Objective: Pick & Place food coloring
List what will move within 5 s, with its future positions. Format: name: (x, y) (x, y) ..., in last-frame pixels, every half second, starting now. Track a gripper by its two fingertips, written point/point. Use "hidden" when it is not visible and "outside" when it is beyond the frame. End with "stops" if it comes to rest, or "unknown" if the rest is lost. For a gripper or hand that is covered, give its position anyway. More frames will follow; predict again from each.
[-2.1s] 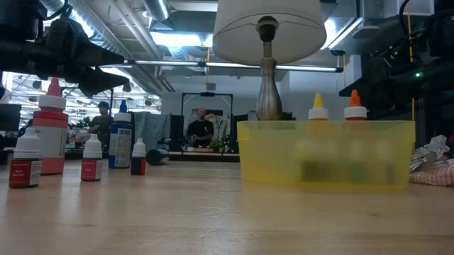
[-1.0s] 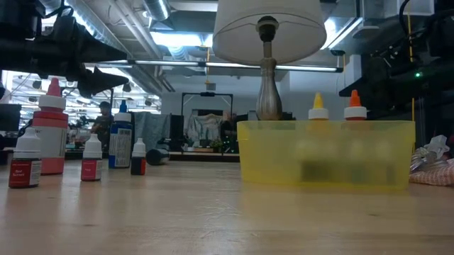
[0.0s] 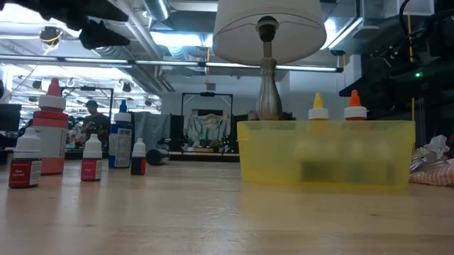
robot's left gripper: (133, 45)/(132, 24) (166, 65)/(163, 53) (169, 81)/(162, 74) (150, 77)/(130, 64) (149, 101)/(126, 94) (156, 130)/(129, 129) (156, 150)/(129, 155) (151, 151)/(129, 154) (149, 158)/(130, 162) (148, 158)/(133, 162) (144, 157)/(139, 158)

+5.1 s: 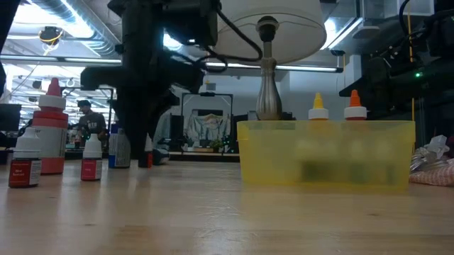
small dark bottle with red-orange label: (145, 151) (164, 119) (207, 100) (251, 98) (280, 122) (286, 144) (286, 151) (285, 158) stops
robot's left gripper: (146, 152)/(142, 152) (164, 122)/(160, 121) (203, 93)/(200, 90) (253, 99)/(253, 97) (283, 121)/(283, 121) (278, 147)/(278, 148) (277, 151)/(276, 152) (275, 145)/(271, 147) (262, 96)/(269, 94) (216, 68)/(225, 63) (150, 62)/(157, 61)

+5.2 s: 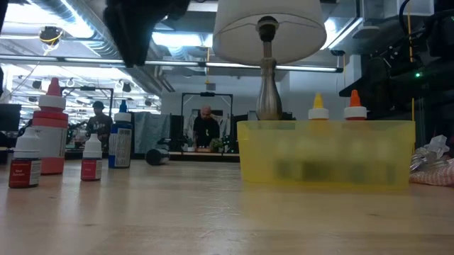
small bottle with pink label: (92, 158) (92, 158) (92, 158) (92, 158) (92, 158) (92, 158) (92, 158) (103, 145) (160, 93) (205, 91) (251, 89)
robot's left gripper: (130, 69)/(140, 67) (130, 77)/(149, 70) (109, 111)/(134, 108) (94, 148)/(116, 151) (84, 159)/(104, 167) (88, 160)/(103, 166) (89, 160)/(98, 163) (94, 154)/(100, 155) (168, 89)/(173, 85) (207, 78)/(212, 74) (260, 81)/(269, 77)

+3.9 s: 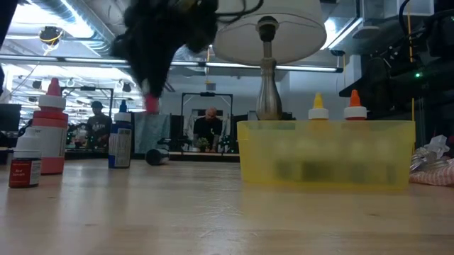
small dark bottle with red-orange label: (285, 161) (285, 161) (285, 161) (285, 161) (285, 161) (285, 161) (285, 161) (285, 161) (279, 161) (271, 161) (271, 161)
small bottle with pink label: (150, 94) (196, 91) (242, 89) (283, 93) (288, 112) (293, 142) (291, 150) (289, 158) (282, 162) (273, 162) (273, 162)
translucent yellow bin: (326, 154) (326, 154) (326, 154) (326, 154) (326, 154) (327, 154) (328, 154) (329, 154) (321, 154) (308, 154) (308, 154)
tall bottle with yellow nozzle: (319, 137) (319, 137) (319, 137) (319, 137) (319, 137) (318, 137) (318, 136) (318, 136) (314, 136) (308, 136) (308, 136)
tall bottle with orange nozzle: (355, 136) (355, 136) (355, 136) (355, 136) (355, 136) (355, 136) (355, 136) (355, 136) (350, 136) (343, 135) (343, 135)
robot's left gripper: (152, 99)/(157, 96) (200, 76)/(205, 72) (250, 80)/(259, 75) (276, 98)/(286, 94) (279, 124)/(290, 122) (281, 151)/(292, 150) (277, 153)/(297, 150) (274, 131)/(308, 121) (228, 125)/(256, 111) (215, 59)/(227, 29) (143, 59)/(120, 27)

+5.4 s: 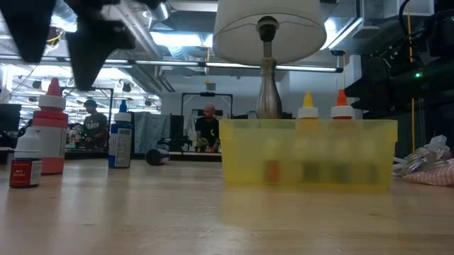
small Red Sunset bottle: (26, 159) (26, 159) (26, 159) (27, 159) (28, 159) (28, 152) (83, 113) (151, 97) (201, 110) (243, 124) (249, 144)
robot's left gripper: (83, 92)/(34, 67) (63, 142)/(5, 136) (65, 152)/(10, 154) (57, 153)/(22, 153) (43, 154)/(21, 152) (34, 153)/(21, 152) (88, 109)/(81, 106) (171, 84)/(169, 81) (233, 89)/(235, 87) (243, 130)/(245, 129) (250, 146)/(252, 146)

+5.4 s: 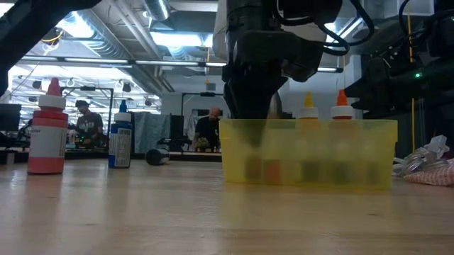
robot's left gripper: (248, 146)/(253, 146) (254, 105)/(264, 96) (219, 60)/(231, 39) (126, 63)/(111, 45) (38, 64)/(27, 46) outside outside outside outside outside (53, 87)/(56, 84)

